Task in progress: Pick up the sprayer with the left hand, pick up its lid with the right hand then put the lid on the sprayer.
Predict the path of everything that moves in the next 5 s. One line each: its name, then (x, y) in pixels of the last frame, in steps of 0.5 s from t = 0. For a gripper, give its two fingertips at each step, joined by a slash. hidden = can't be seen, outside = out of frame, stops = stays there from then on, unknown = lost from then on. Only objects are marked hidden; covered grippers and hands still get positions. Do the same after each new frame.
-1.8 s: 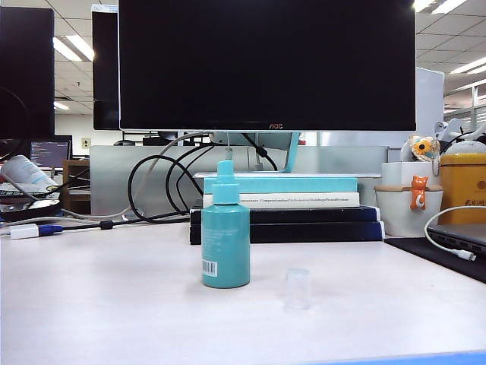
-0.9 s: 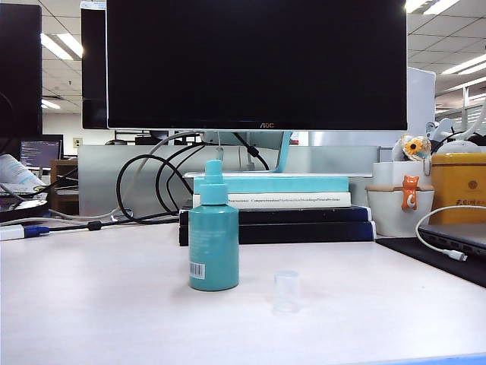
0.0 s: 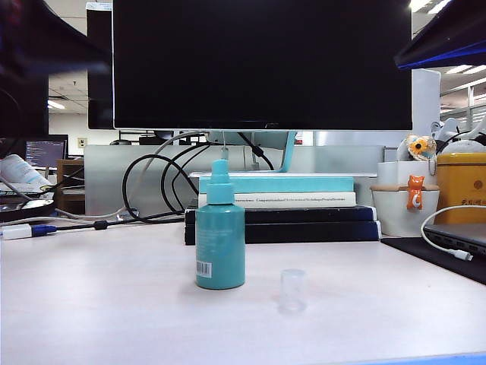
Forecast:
clear plastic lid: (294, 290) (294, 290) (294, 290) (294, 290) (294, 290) (294, 290) (294, 290) (297, 289) (298, 285) (287, 282) (285, 282)
robot's left gripper: (111, 67)/(116, 59) (135, 95)/(140, 89) (155, 169)/(151, 158) (183, 185)/(183, 187) (202, 213)/(207, 224) (227, 216)/(235, 222) (230, 233)/(238, 240) (235, 229)/(241, 234) stops
robot's right gripper: (403, 55)/(403, 55) (370, 91)/(386, 127) (326, 131)/(358, 175) (317, 163)/(356, 202) (303, 187)/(343, 222) (271, 242)/(317, 265) (276, 261)/(309, 274) (272, 281)/(307, 292) (287, 288)/(303, 292) (283, 274)/(291, 276) (269, 264)/(296, 271)

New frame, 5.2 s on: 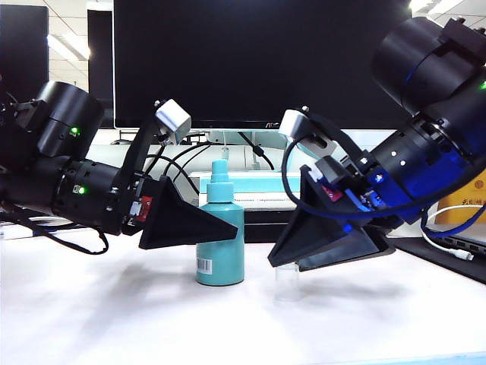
teal spray bottle: (220, 229) (220, 229) (220, 229) (220, 229) (220, 229) (227, 231) (240, 235) (242, 236) (246, 236) stops
clear plastic lid: (287, 282) (285, 281) (283, 281) (285, 276) (291, 210) (281, 151) (258, 107) (259, 119) (257, 128) (255, 146) (249, 156)
robot's left gripper: (235, 232)/(239, 236) (235, 232)/(239, 236) (235, 232)/(239, 236) (234, 235)/(239, 238) (234, 236)/(238, 239) (234, 236)/(238, 238) (259, 239)/(260, 242) (259, 239)/(260, 242) (264, 242)/(265, 245) stops
robot's right gripper: (268, 261)/(294, 268) (270, 272)/(295, 278) (263, 279)/(276, 281) (268, 270)/(280, 271) (284, 196)/(295, 198) (262, 117)/(272, 122) (248, 98)/(258, 105) (248, 108)/(258, 115) (246, 108)/(255, 116) (243, 133)/(253, 140) (236, 135)/(246, 143)

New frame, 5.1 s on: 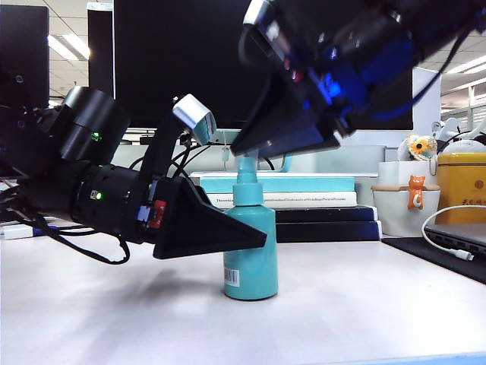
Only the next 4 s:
clear plastic lid: (248, 158) (251, 164) (251, 167) stops
robot's left gripper: (266, 242)/(267, 247) (266, 243)/(268, 247) (253, 264)/(265, 275) (238, 220)/(248, 227) (141, 175)/(164, 198) (52, 42)/(98, 50) outside outside outside
robot's right gripper: (231, 144)/(241, 151) (221, 141)/(251, 160) (235, 128)/(279, 153) (291, 91)/(333, 114) (348, 35)/(399, 46) outside outside outside outside

